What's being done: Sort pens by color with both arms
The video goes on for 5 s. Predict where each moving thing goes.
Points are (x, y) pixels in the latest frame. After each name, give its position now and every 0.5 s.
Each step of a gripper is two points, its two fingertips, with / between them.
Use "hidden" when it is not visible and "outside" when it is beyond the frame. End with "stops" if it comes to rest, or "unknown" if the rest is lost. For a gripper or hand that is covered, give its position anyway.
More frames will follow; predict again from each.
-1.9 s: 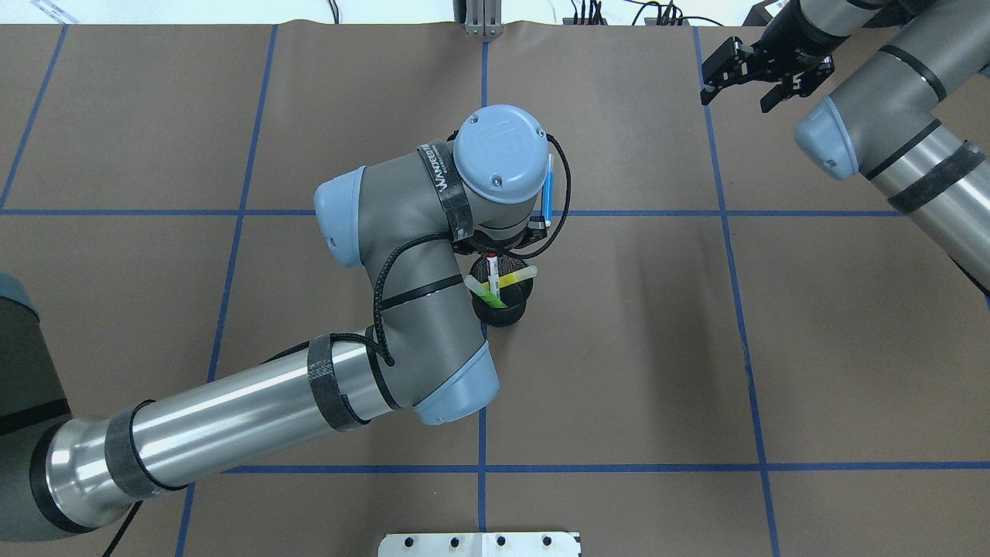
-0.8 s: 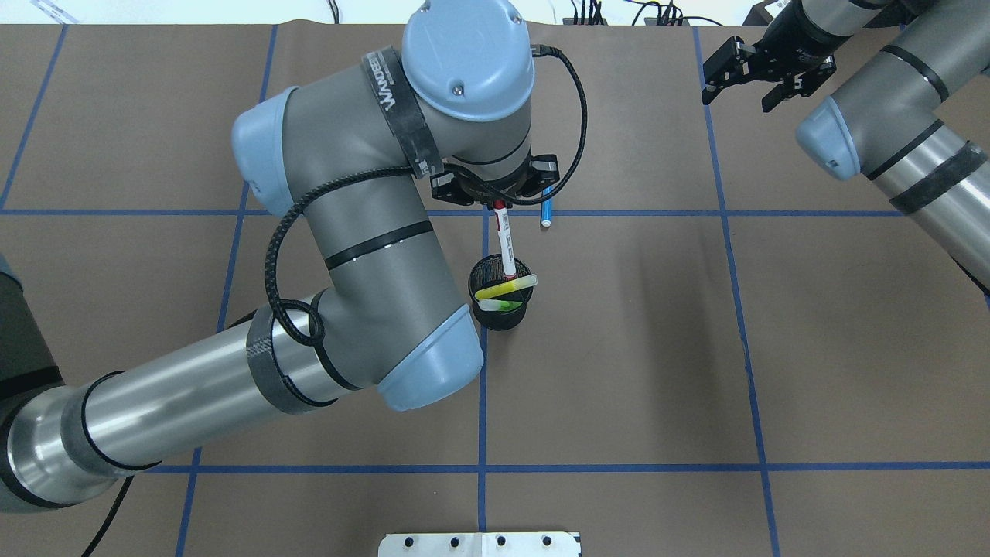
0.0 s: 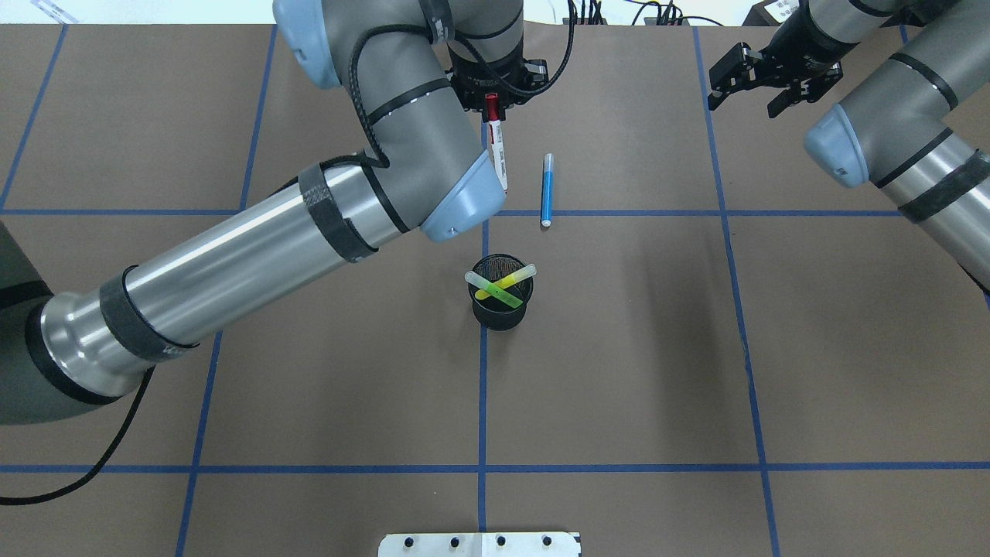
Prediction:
white marker with red cap: (497, 142) (485, 145) (496, 156) (508, 168) (518, 180) (524, 188) stops
robot's left gripper: (486, 114)/(498, 113) (475, 118)/(487, 117) (489, 133)/(500, 132) (502, 143)/(512, 142) (510, 152)/(522, 151) (511, 150)/(533, 147) (507, 146)/(533, 144) (452, 160)/(478, 158) (386, 175)/(413, 175) (323, 180)/(349, 182) (295, 183)/(322, 186)
robot's right gripper: (712, 106)/(767, 112) (712, 106)/(767, 113) (712, 107)/(767, 113) (713, 108)/(768, 115) (712, 109)/(768, 116) (712, 109)/(767, 115) (706, 111)/(761, 119) (696, 116)/(751, 125) (663, 108)/(720, 124) (610, 98)/(666, 130) (537, 130)/(598, 158)

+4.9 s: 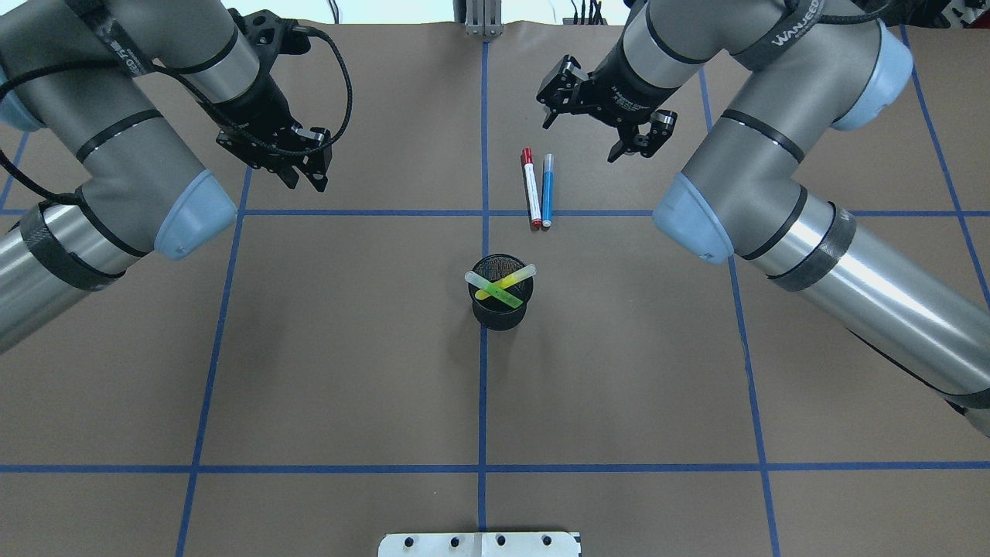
robot's left gripper: (297, 183)/(324, 186) (282, 187)/(309, 190) (262, 202)/(289, 204) (252, 214)/(279, 216) (224, 228)/(254, 229) (207, 234)/(239, 235) (199, 231)/(232, 231) stops
robot's right gripper: (550, 124)/(609, 155) (486, 160)/(552, 173) (439, 180)/(503, 169) (427, 193)/(480, 165) (438, 216)/(483, 185) (449, 245)/(491, 214) (454, 276)/(491, 246) (464, 280)/(491, 256) (467, 288)/(492, 266) (469, 295)/(492, 273) (463, 295)/(486, 273)

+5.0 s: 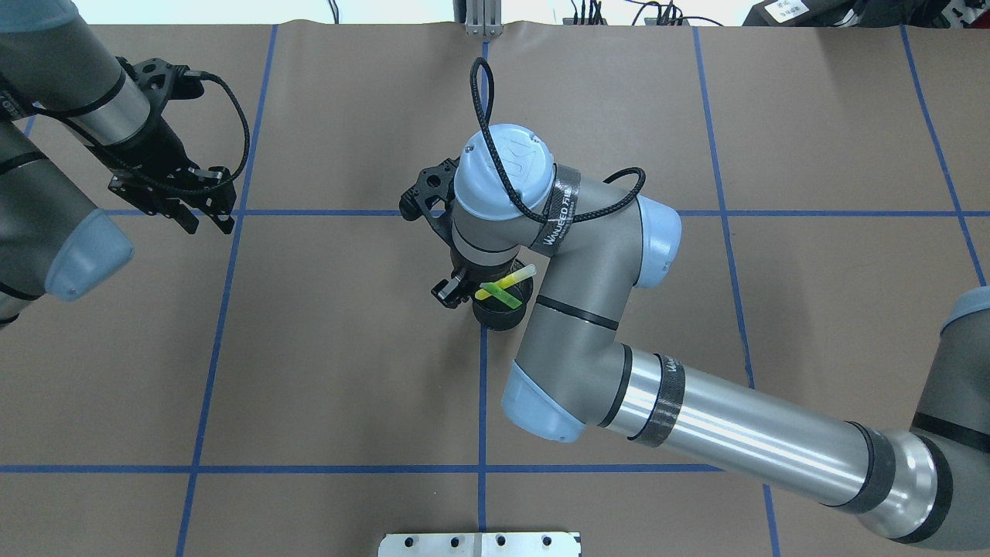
green highlighter: (493, 289) (493, 289) (494, 289) (495, 289) (495, 289) (493, 292) (493, 290) (493, 284) (493, 276) (491, 264) (489, 237)
robot's right gripper: (462, 295)/(485, 274) (462, 299)/(484, 278) (464, 298)/(484, 279) (468, 291)/(484, 276) (473, 285)/(484, 274) (475, 283)/(484, 275) (477, 279)/(485, 271) (478, 262)/(486, 254) (473, 251)/(481, 243) (475, 241)/(485, 234) (475, 198)/(487, 193)

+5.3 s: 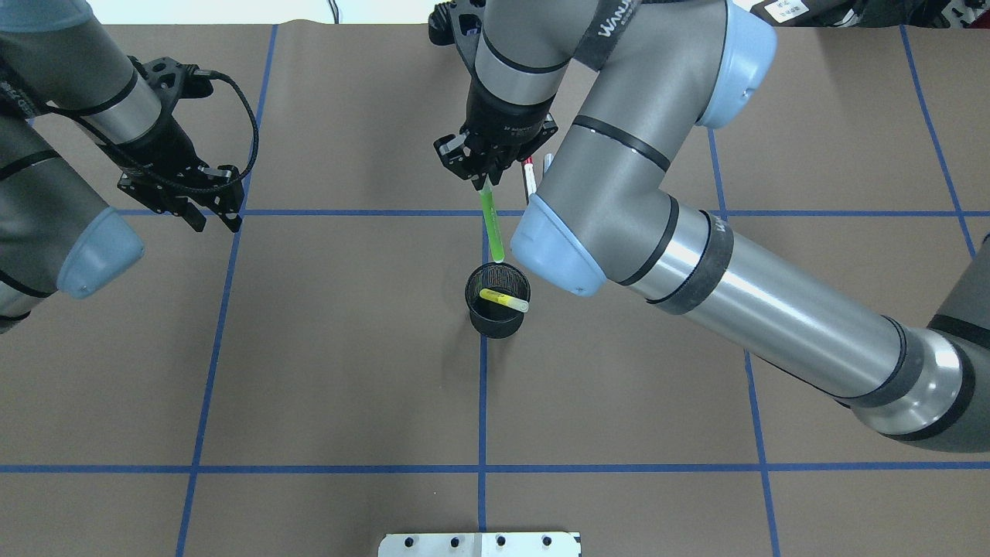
green highlighter: (490, 218) (482, 173) (499, 158) (509, 162) (509, 164) (507, 176) (507, 182) (508, 185) (520, 184) stops
robot's left gripper: (205, 227)/(238, 227) (205, 227)/(239, 227) (206, 227)/(239, 227) (205, 227)/(239, 227) (206, 227)/(240, 227) (206, 227)/(239, 228) (206, 227)/(239, 227) (207, 226)/(241, 226) (220, 219)/(254, 217) (261, 216)/(299, 210) (327, 226)/(365, 215)
robot's right gripper: (473, 168)/(485, 165) (470, 139)/(482, 138) (490, 130)/(500, 129) (503, 134)/(513, 133) (503, 136)/(513, 135) (502, 146)/(512, 145) (502, 153)/(512, 151) (496, 153)/(521, 150) (491, 148)/(537, 142) (540, 140)/(593, 130) (606, 145)/(659, 136)

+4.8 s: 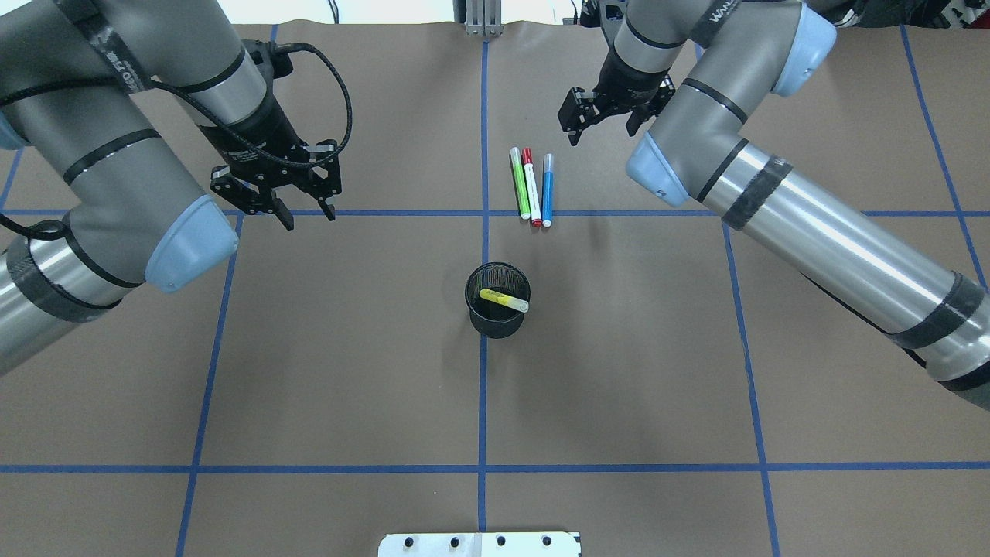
robot's left gripper: (294, 224)/(332, 215) (365, 222)/(402, 209) (419, 231)/(455, 217) (461, 261)/(497, 246) (490, 265)/(522, 248) (497, 273)/(526, 255) (506, 300)/(535, 281) (507, 305)/(533, 288) (507, 307)/(532, 290) (512, 318)/(535, 303) (514, 319)/(534, 307)
robot's right gripper: (574, 141)/(627, 132) (638, 144)/(693, 137) (680, 152)/(741, 145) (699, 159)/(761, 151) (704, 159)/(766, 151) (704, 161)/(766, 152) (701, 165)/(762, 156) stops

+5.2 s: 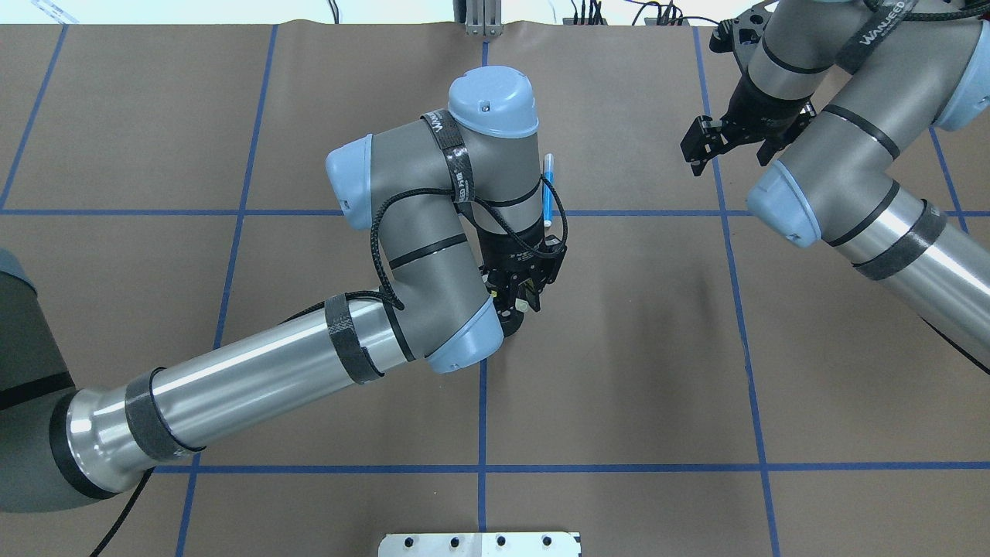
yellow highlighter: (504, 300) (504, 300) (504, 300) (505, 299) (505, 294) (506, 287) (497, 249) (481, 189) (471, 158) (473, 151) (495, 167)
robot's left gripper: (513, 319)/(534, 307) (514, 319)/(532, 308) (516, 317)/(528, 310) (518, 315)/(527, 310) (521, 312)/(531, 306) (522, 315)/(533, 309) (510, 275)/(521, 270) (480, 209)/(492, 206) (467, 174)/(478, 172) (476, 168)/(486, 167) (495, 185)/(504, 184)

